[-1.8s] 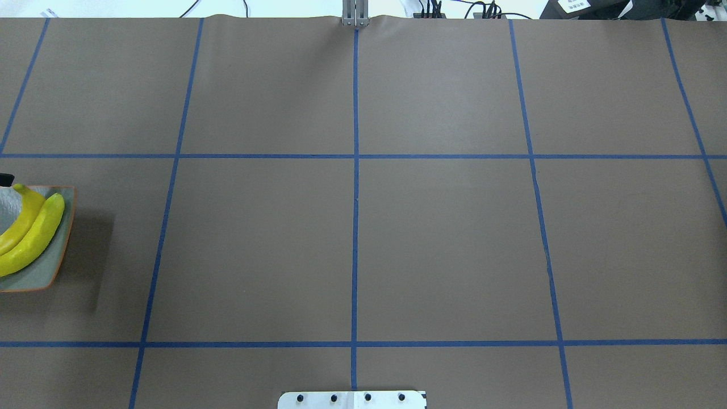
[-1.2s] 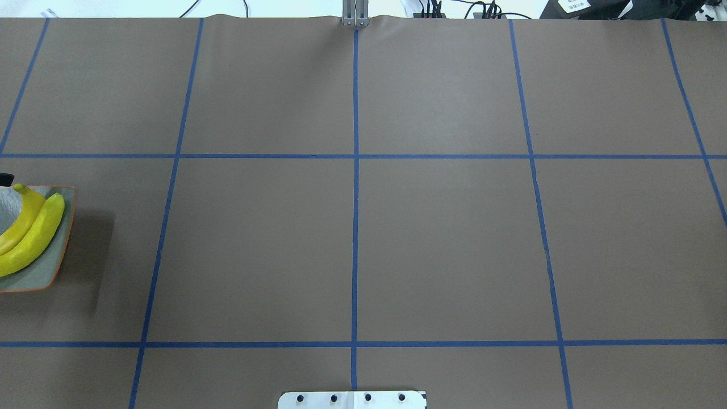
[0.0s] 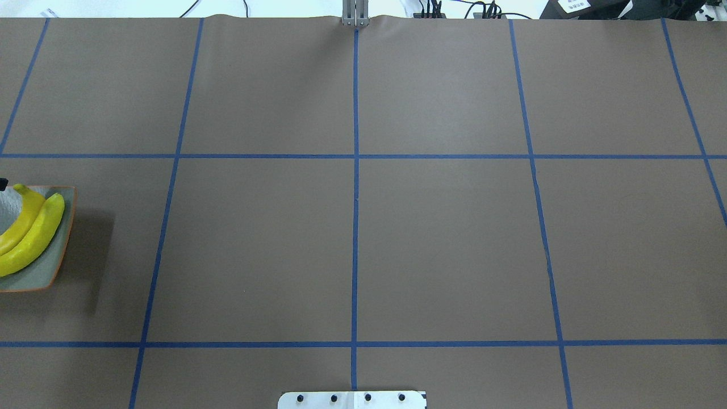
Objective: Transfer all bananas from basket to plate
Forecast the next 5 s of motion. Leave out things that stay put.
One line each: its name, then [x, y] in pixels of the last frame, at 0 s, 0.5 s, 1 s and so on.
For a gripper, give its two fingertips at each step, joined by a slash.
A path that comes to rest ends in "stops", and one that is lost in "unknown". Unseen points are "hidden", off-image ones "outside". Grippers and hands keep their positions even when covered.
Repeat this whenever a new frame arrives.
yellow banana: hidden hidden hidden hidden hidden hidden [649, 85] [520, 84] [404, 105] [347, 115] [313, 121]
robot's left gripper: outside/[5, 186] outside/[5, 186] outside/[5, 186] outside/[6, 186] outside/[16, 176] [25, 121]/[49, 139] [108, 99]/[130, 111] [212, 107]/[235, 114] [246, 102]/[270, 105] [279, 122]/[305, 126] [296, 144]/[322, 151]
robot's right gripper: outside outside outside outside outside outside [647, 62]/[661, 73] [511, 59]/[525, 72] [399, 79]/[414, 94] [329, 90]/[345, 107] [310, 89]/[328, 107]

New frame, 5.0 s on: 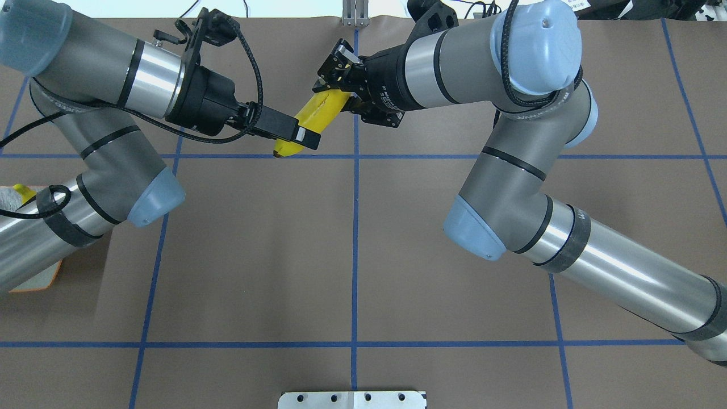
yellow banana: [314, 120] [307, 134] [285, 135] [261, 135] [146, 134] hidden hidden hidden hidden [9, 214] [9, 214]
robot's left gripper: [296, 144]/[321, 150] [307, 146]/[325, 150] [310, 147]/[321, 149] [268, 158]/[279, 159] [153, 153]/[163, 152] [27, 195]/[37, 200] outside outside outside outside outside/[11, 183]
robot's right gripper: [310, 89]/[328, 107] [306, 99]/[324, 116] [304, 89]/[333, 117] [353, 57]/[394, 95] [450, 66]/[492, 90] [526, 76]/[570, 91] [538, 77]/[583, 90] [542, 79]/[586, 93] [543, 79]/[588, 92] [552, 75]/[596, 88] [618, 76]/[664, 83]

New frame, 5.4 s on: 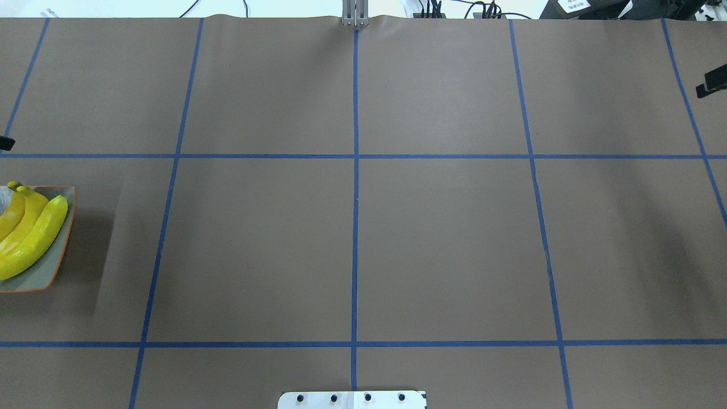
robot's right gripper: [697, 95]/outside outside outside outside outside outside outside outside outside outside outside

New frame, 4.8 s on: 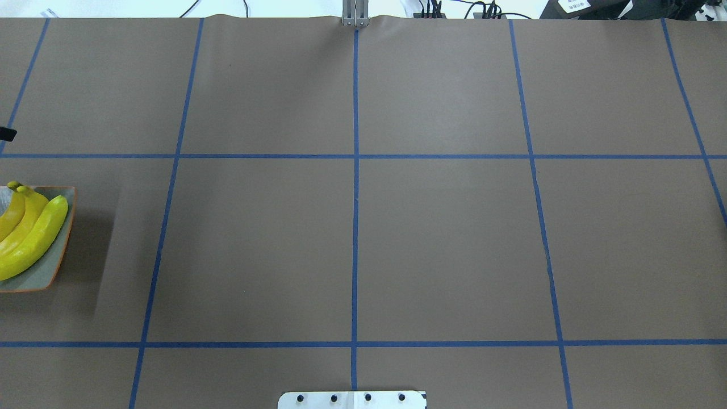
yellow banana: hidden hidden hidden hidden hidden hidden hidden hidden [717, 73] [631, 66] [555, 67]
robot's left gripper: outside/[12, 137] outside/[12, 137] outside/[12, 137] outside/[12, 137] outside/[13, 137] outside/[14, 137] outside/[15, 135] [2, 95]/[28, 118] [64, 69]/[92, 84] [172, 72]/[200, 82] [233, 74]/[263, 85]
robot's right gripper: outside outside outside outside outside outside outside outside outside [651, 26]/[666, 28] [557, 37]/[572, 42]

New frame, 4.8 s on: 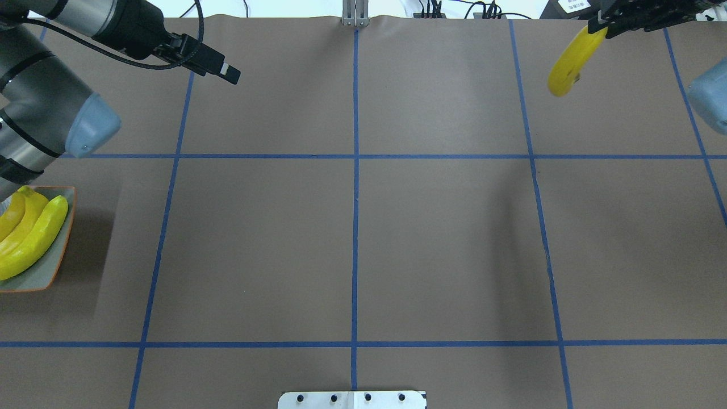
yellow banana: [575, 61] [518, 77] [483, 91] [456, 104] [444, 115] [431, 126] [418, 125] [410, 125] [405, 126] [400, 127] [397, 135]
robot's left gripper: [208, 73]/[238, 81] [282, 82]/[307, 98] [339, 108]/[362, 134] [381, 123]/[404, 154] [378, 100]/[403, 131] [372, 72]/[400, 103] [364, 74]/[392, 105] [366, 90]/[393, 120] [370, 95]/[397, 126] [371, 100]/[398, 131] [376, 110]/[403, 141]
robot's right gripper: [584, 31]/[600, 35] [525, 45]/[540, 51] [494, 58]/[509, 64] [462, 70]/[478, 78] [449, 83]/[465, 92] [441, 93]/[457, 102] [426, 93]/[442, 103] [415, 94]/[431, 103] [409, 97]/[426, 106] [406, 100]/[422, 109] [401, 102]/[418, 111]

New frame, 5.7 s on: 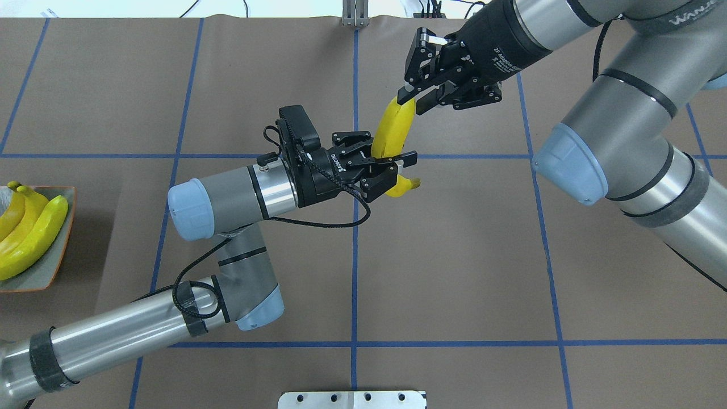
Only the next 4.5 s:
yellow banana: [393, 145] [389, 150] [344, 163] [273, 175] [141, 156] [23, 134] hidden hidden [11, 177] [14, 192]
robot's left gripper: [399, 138]/[414, 157] [400, 146]/[411, 160] [360, 159]/[370, 171] [289, 176]/[299, 187] [173, 161]/[185, 169] [20, 144]/[30, 149] outside outside outside outside
robot's right gripper: [398, 101]/[414, 110] [397, 85]/[432, 104] [458, 40]/[503, 70] [549, 34]/[590, 56] [606, 52]/[647, 64] [665, 73]/[707, 76] [679, 76]/[721, 78] stops

